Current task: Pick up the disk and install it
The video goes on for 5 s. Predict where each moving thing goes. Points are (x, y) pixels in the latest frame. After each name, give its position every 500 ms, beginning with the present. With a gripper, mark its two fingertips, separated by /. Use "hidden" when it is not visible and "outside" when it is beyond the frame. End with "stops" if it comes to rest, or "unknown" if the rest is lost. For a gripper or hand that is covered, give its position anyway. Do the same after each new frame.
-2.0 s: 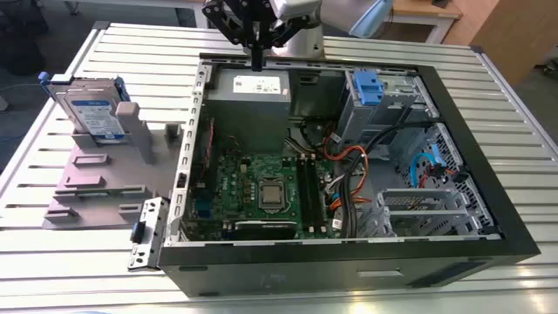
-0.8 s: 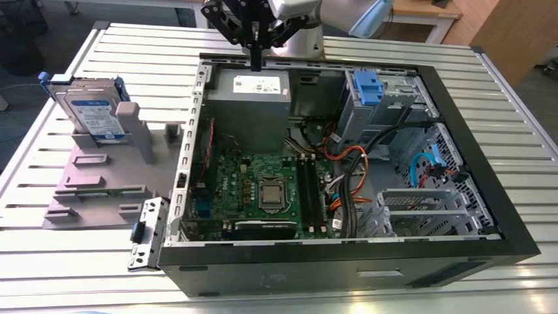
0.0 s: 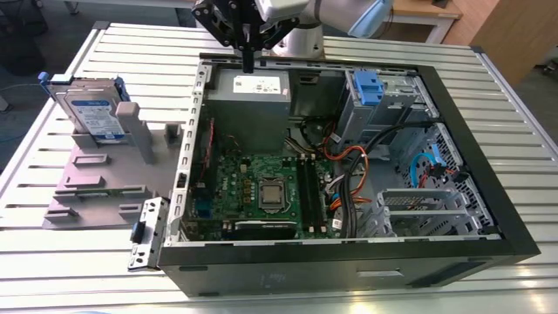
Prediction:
gripper: (250, 70)/(250, 70) (238, 71)/(238, 71) (238, 71)/(237, 71) (237, 71)/(237, 71) (236, 71)/(236, 71) (236, 71)/(235, 71) (235, 71)/(235, 71) (234, 71)/(234, 71) (227, 71)/(226, 71) (218, 71)/(217, 71) (214, 71)/(213, 71)

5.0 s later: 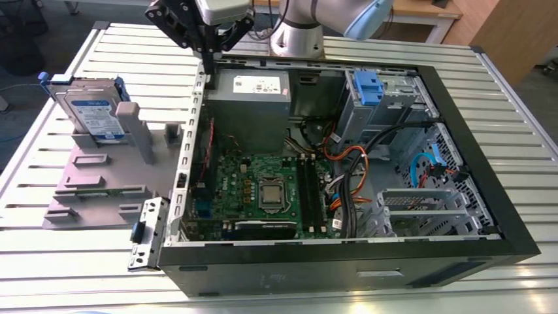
gripper: (214, 71)/(213, 71) (211, 71)/(210, 71) (209, 71)/(208, 71) (205, 72)/(205, 72) (204, 72)/(204, 72) (202, 72)/(202, 72) (201, 71)/(201, 71) (197, 72)/(197, 72) stops

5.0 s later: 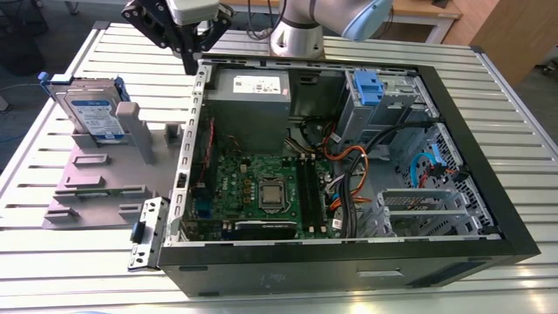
gripper: (195, 72)/(195, 72) (194, 72)/(194, 72) (193, 72)/(193, 72) (193, 72)/(192, 72) (192, 72)/(192, 72) (191, 72)/(191, 72) (189, 72)/(188, 72) (188, 72)/(188, 72) (185, 72)/(185, 72) stops

